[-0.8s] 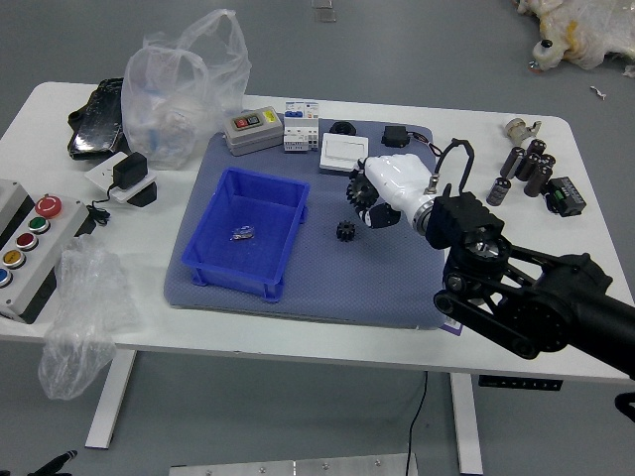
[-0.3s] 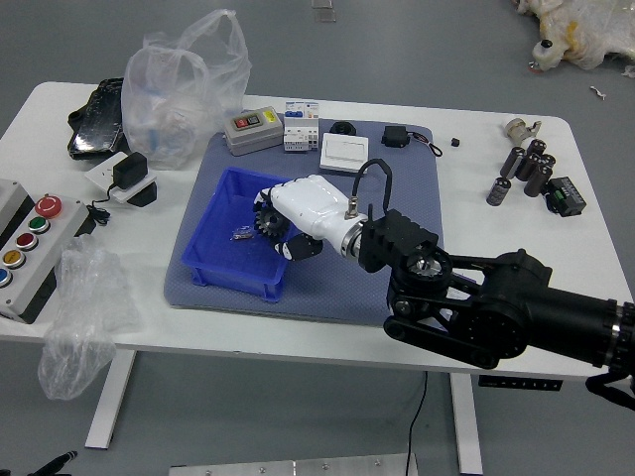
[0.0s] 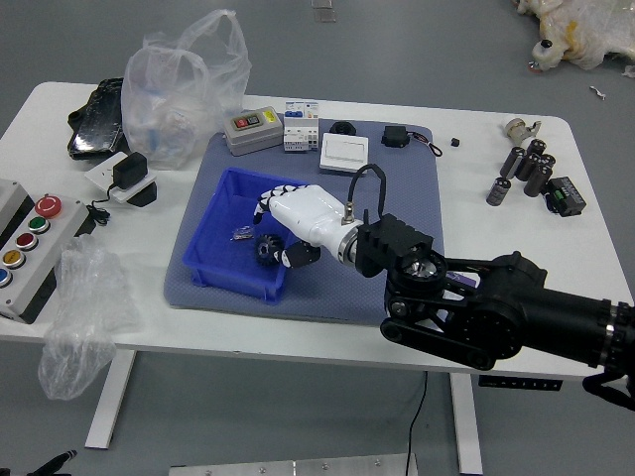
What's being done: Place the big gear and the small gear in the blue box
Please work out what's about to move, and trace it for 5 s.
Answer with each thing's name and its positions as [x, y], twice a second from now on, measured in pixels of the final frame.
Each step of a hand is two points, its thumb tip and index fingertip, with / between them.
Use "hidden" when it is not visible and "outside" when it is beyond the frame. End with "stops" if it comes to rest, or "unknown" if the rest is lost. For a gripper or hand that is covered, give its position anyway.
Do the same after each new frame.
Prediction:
big black gear: [269, 249] [280, 214] [275, 210] stops
small black gear: hidden [345, 231] [345, 231] [345, 234] [344, 208] [286, 215] [271, 244] [270, 253] stops
white and black robot hand: [277, 256]/[256, 220] [277, 227]/[265, 158] [347, 239]/[344, 190] [342, 251]/[338, 224] [342, 223]/[337, 198] [289, 231]/[277, 203] [277, 227]/[261, 174] [313, 160]/[315, 116] [415, 126]/[396, 105] [490, 113]/[452, 106] [505, 116]/[468, 112]

